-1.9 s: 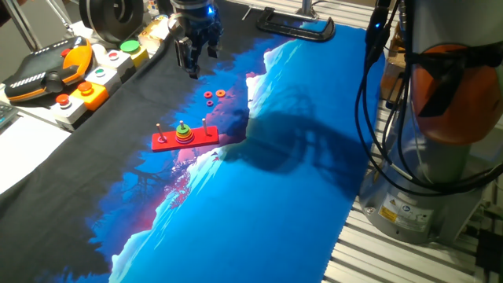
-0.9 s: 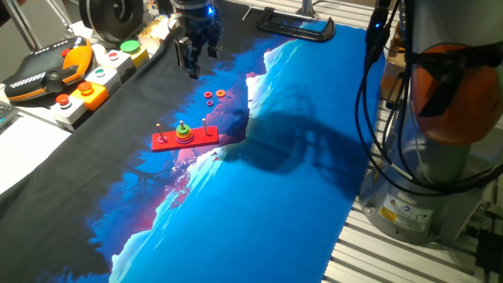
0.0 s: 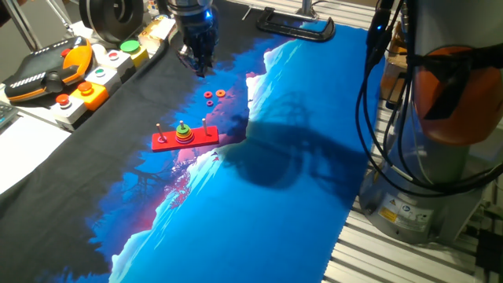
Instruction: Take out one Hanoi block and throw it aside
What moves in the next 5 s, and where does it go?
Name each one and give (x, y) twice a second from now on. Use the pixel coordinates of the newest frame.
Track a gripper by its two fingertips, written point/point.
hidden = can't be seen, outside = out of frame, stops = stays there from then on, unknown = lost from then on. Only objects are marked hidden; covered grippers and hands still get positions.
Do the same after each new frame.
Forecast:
gripper: (203, 73)/(209, 66) (205, 71)/(205, 71) (200, 78)/(200, 78) (195, 88)/(195, 88) (194, 96)/(194, 96) (191, 104)/(191, 104) (191, 109)/(191, 109) (190, 114)/(190, 114) stops

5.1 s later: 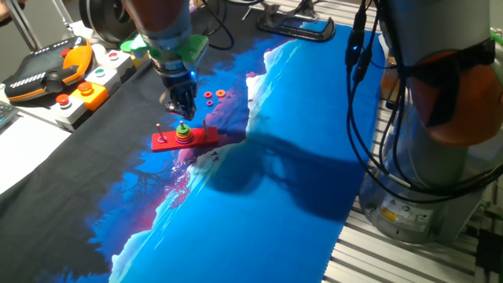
gripper: (188, 116)/(188, 116) (183, 118)/(184, 118) (178, 125)/(185, 113) (175, 131)/(184, 116) (176, 134)/(185, 120) stops

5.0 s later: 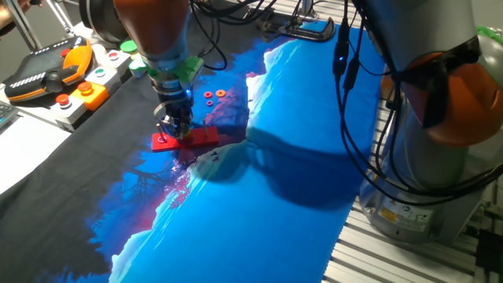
gripper: (177, 136)/(186, 123) (178, 136)/(185, 123) (179, 135)/(184, 125) (179, 134)/(184, 125) (179, 134)/(184, 125) (178, 134)/(184, 125) (178, 134)/(183, 125) (178, 133)/(183, 124) (177, 131)/(183, 122) (176, 129)/(182, 120) (176, 126)/(181, 117)

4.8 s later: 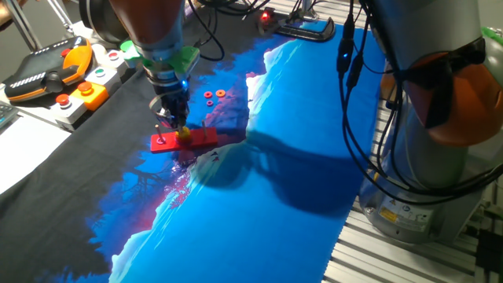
green Hanoi ring: (179, 123) (178, 119) (178, 116) (181, 111) (190, 103) (193, 103) (188, 109) (186, 113) stops
gripper: (176, 127)/(181, 118) (175, 124)/(181, 115) (176, 119)/(182, 110) (179, 112)/(185, 104) (190, 104)/(196, 96) (193, 104)/(198, 96) (186, 111)/(191, 103) (181, 116)/(187, 108) (181, 116)/(187, 109) (181, 117)/(186, 109) (177, 119)/(188, 103)

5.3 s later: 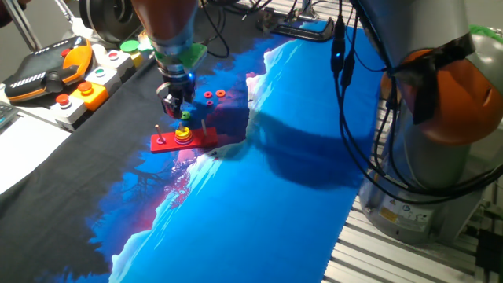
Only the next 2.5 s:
gripper: (177, 115)/(188, 101) (182, 108)/(189, 98) (186, 103)/(187, 103) (188, 105)/(188, 105) (190, 105)/(190, 105) (192, 105)/(192, 105)

